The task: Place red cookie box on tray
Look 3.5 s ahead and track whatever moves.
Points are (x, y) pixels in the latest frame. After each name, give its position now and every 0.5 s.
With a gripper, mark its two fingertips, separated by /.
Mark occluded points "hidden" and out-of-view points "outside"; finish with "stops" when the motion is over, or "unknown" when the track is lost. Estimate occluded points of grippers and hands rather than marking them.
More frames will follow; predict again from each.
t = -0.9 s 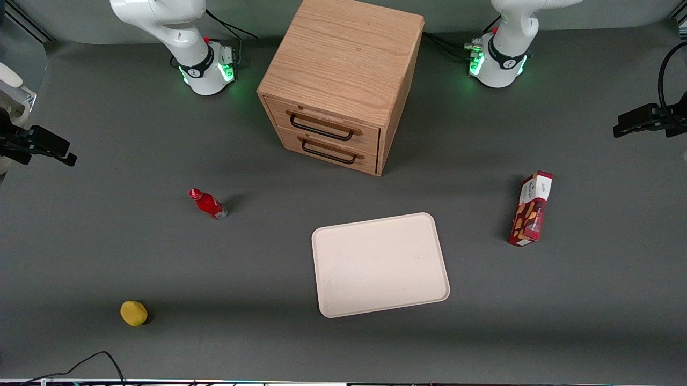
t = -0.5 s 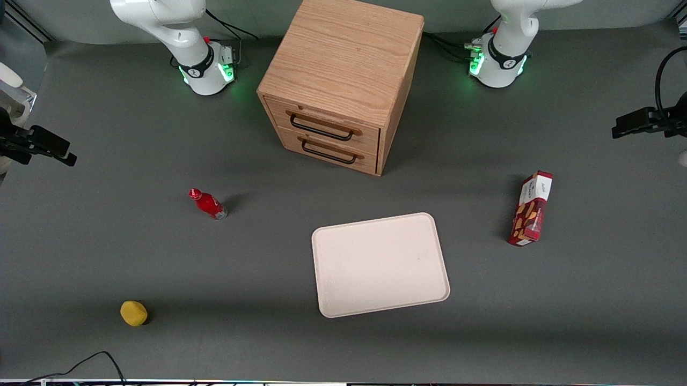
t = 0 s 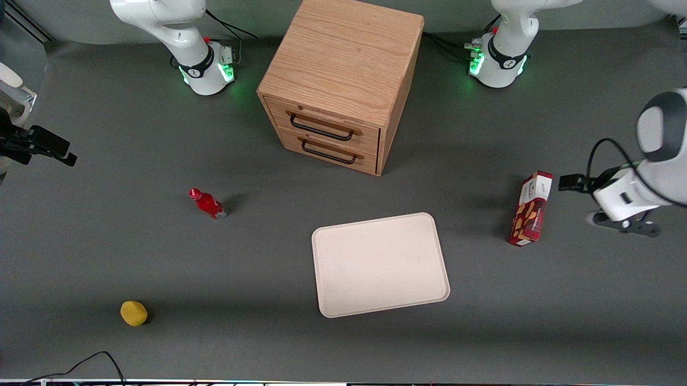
red cookie box: (530, 209) (530, 209) (532, 211) (530, 212) (450, 228) (436, 247) stops
gripper: (563, 186)/(600, 193) (531, 207)/(559, 214) (531, 215)/(536, 216) (534, 215)/(537, 215) (449, 236)/(451, 236) (433, 253)/(444, 251) (458, 237)/(492, 231) (571, 168)/(614, 168)

